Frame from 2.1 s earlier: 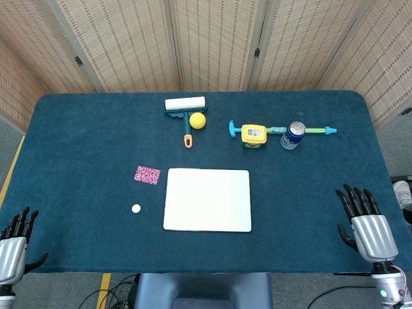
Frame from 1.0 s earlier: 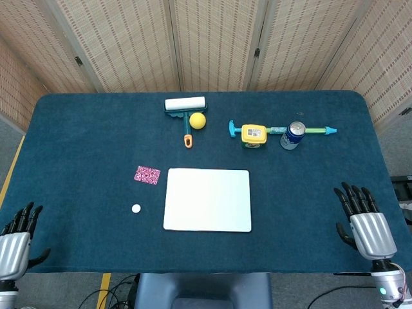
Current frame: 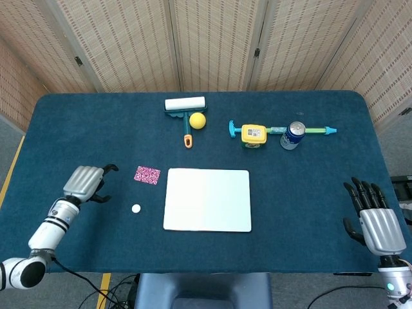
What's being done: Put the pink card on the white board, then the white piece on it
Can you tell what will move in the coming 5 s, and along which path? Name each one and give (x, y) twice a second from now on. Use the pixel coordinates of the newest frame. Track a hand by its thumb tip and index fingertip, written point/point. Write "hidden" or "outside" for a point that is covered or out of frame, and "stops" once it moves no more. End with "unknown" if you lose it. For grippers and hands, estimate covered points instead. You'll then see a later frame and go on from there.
left robot hand: (110, 198)/(117, 169) (130, 193)/(138, 169) (139, 189)/(149, 168) (143, 186)/(153, 166) (141, 184)/(150, 166) (142, 184)/(151, 167) (142, 183)/(150, 167) (144, 184)/(151, 167) (143, 184)/(150, 167) (142, 183)/(150, 167) (149, 186)/(158, 170)
right robot hand: (345, 219)/(344, 183) (354, 216)/(356, 180) (364, 214)/(370, 177) (371, 214)/(380, 176) (370, 213)/(379, 176) (369, 214)/(377, 176) (368, 213)/(376, 176) (369, 214)/(377, 176) (368, 214)/(375, 177) (366, 215)/(372, 177) (374, 216)/(381, 178)

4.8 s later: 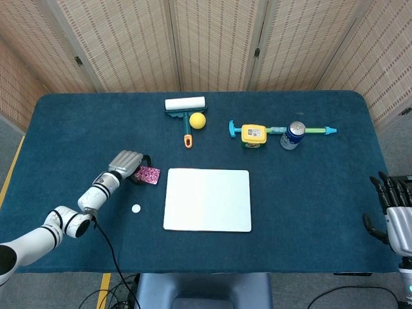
pink patterned card: (147, 174) (167, 184) (193, 197) (199, 197) stops
left robot hand: (141, 182)/(150, 166) (162, 192)/(169, 175) (188, 205)/(195, 188) (193, 206)/(202, 183) (170, 215)/(177, 192) (146, 219)/(150, 199) (137, 217)/(140, 198) (135, 216)/(136, 200) stops
right robot hand: (364, 215)/(371, 177) (388, 216)/(397, 180) outside outside (406, 226)/(411, 191) (391, 230)/(404, 192) (384, 230)/(397, 191) (380, 230)/(393, 191) (379, 230)/(391, 191) stops

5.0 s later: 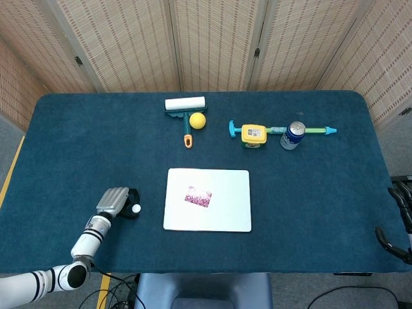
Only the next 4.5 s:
small white round piece: (136, 209) (137, 211) (140, 210) (164, 201) (183, 196) (195, 196) (201, 197) stops
left robot hand: (136, 215)/(136, 202) (138, 217)/(137, 204) (140, 216)/(142, 203) (164, 207)/(165, 195) (184, 201)/(185, 190) (195, 202)/(198, 191) (200, 202)/(203, 192) (198, 201)/(202, 190) (196, 204)/(205, 185) (145, 211)/(153, 174)
right robot hand: (377, 228)/(389, 189) (377, 229)/(389, 189) (378, 228)/(391, 189) (396, 223)/(411, 185) outside outside outside outside outside (409, 224)/(411, 189)

